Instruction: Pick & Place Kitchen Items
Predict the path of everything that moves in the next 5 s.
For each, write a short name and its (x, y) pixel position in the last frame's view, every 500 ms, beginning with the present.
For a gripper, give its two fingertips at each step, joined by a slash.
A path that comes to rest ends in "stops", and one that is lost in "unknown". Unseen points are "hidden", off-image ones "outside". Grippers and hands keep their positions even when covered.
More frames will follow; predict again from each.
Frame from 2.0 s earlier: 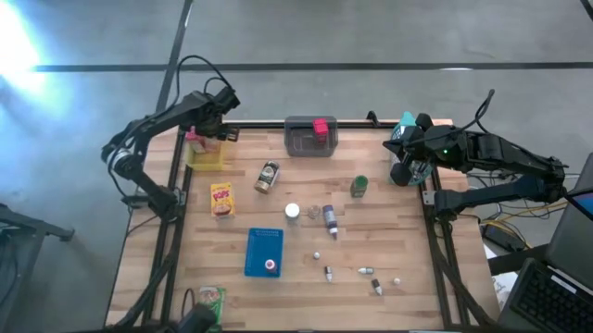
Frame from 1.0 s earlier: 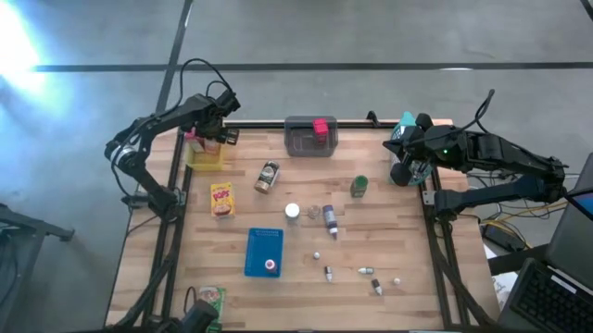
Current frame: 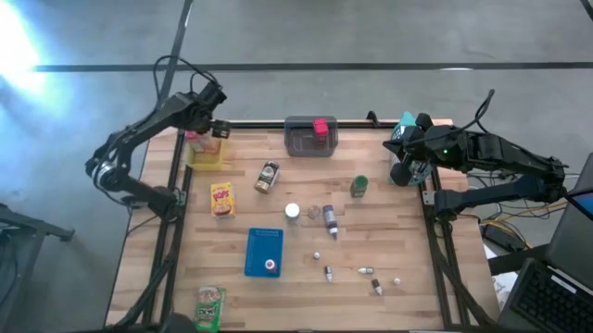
robot's left gripper: (198, 127)/(213, 131) (206, 126)/(219, 131) (213, 140)/(225, 148) (212, 155)/(223, 165) (206, 160)/(220, 168) (230, 153)/(244, 162) (239, 156)/(254, 163) (245, 158)/(260, 166) (251, 163)/(268, 172) (256, 172)/(272, 183) (251, 178)/(267, 188)

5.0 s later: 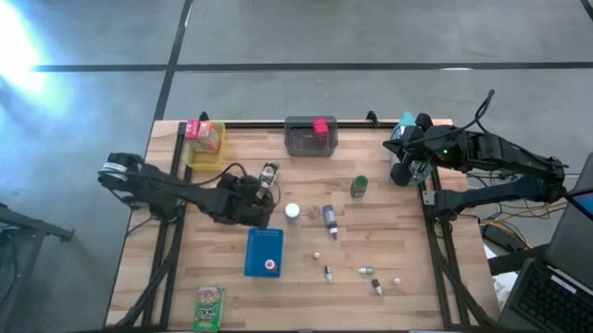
robot's left gripper: (251, 178)/(267, 188) (254, 175)/(270, 186) (254, 177)/(270, 193) (254, 180)/(271, 193) (254, 179)/(272, 190) (254, 177)/(273, 187) (254, 173)/(273, 183) (257, 175)/(272, 183) (263, 178)/(275, 187) (263, 179)/(271, 192) (258, 163)/(264, 180)

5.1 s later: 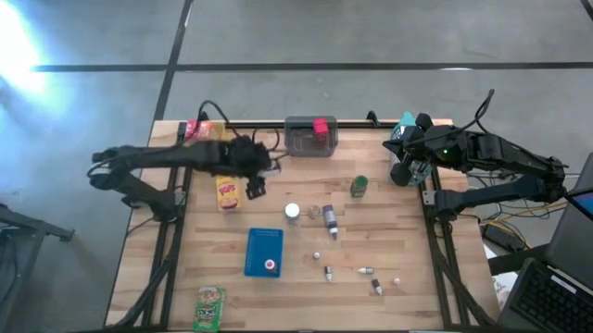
spice jar with tan lid: (266, 167) (280, 141) (294, 128) (292, 129) (294, 132) (287, 129) (283, 129) (282, 131) (283, 136) stops
gray plastic bin: (310, 136) (310, 136) (310, 136) (310, 136) (310, 136) (304, 136) (300, 137) stops
spice container with red lid: (321, 131) (321, 131) (321, 131) (321, 131) (321, 131) (315, 131) (310, 132) stops
robot's left gripper: (258, 159)/(264, 176) (270, 131)/(273, 149) (284, 119)/(288, 135) (283, 123)/(289, 137) (287, 126)/(293, 139) (279, 122)/(286, 134) (274, 126)/(282, 137) (276, 127)/(284, 139) (275, 131)/(283, 143) stops

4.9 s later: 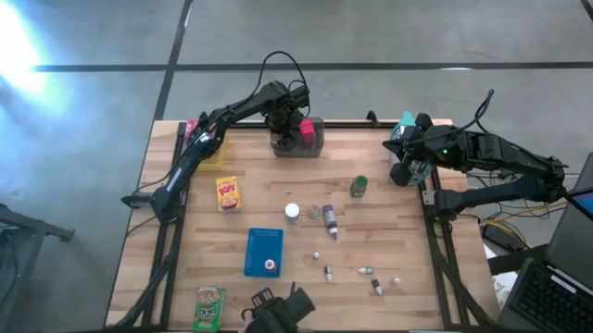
robot's left gripper: (274, 135)/(282, 147) (270, 136)/(277, 148) (271, 134)/(278, 148) (273, 134)/(280, 148) (274, 122)/(282, 137) (280, 115)/(289, 131) (275, 124)/(287, 140) (274, 148)/(283, 161) (263, 159)/(268, 168) (266, 165)/(269, 170) (277, 162)/(279, 164)

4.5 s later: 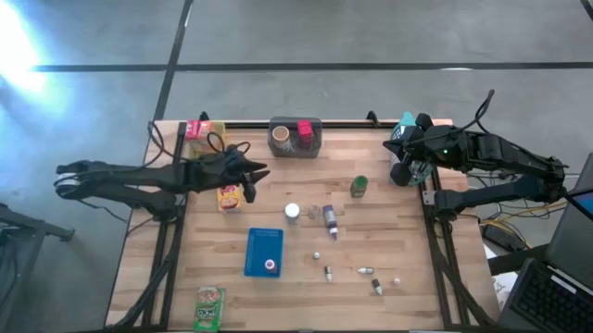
robot's left gripper: (266, 165)/(269, 170) (277, 162)/(279, 164) (285, 155)/(286, 156) (287, 150)/(287, 150) (283, 147)/(283, 147) (280, 139)/(280, 139) (279, 140)/(279, 140) (263, 145)/(263, 146) (236, 137)/(244, 142) (233, 139)/(245, 143) (226, 153)/(240, 153)

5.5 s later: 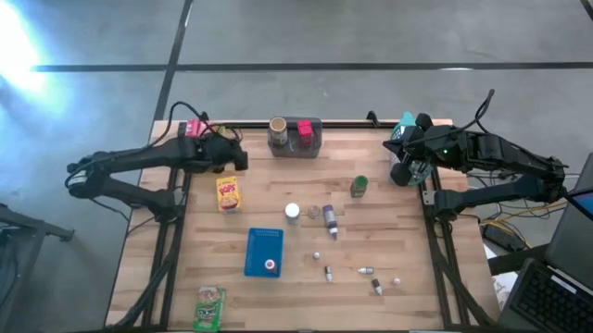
yellow Pops cereal box: (228, 194) (228, 194) (228, 194) (228, 194) (228, 194) (228, 194) (227, 194) (227, 193) (228, 192) (231, 189) (242, 180)
robot's left gripper: (216, 161)/(239, 160) (212, 174)/(236, 172) (216, 181)/(239, 177) (215, 183)/(238, 179) (217, 183)/(239, 181) (217, 184)/(239, 182) (218, 183)/(239, 182) (219, 182)/(240, 181) (219, 181)/(240, 180) (222, 177)/(242, 175) (233, 169)/(253, 169)

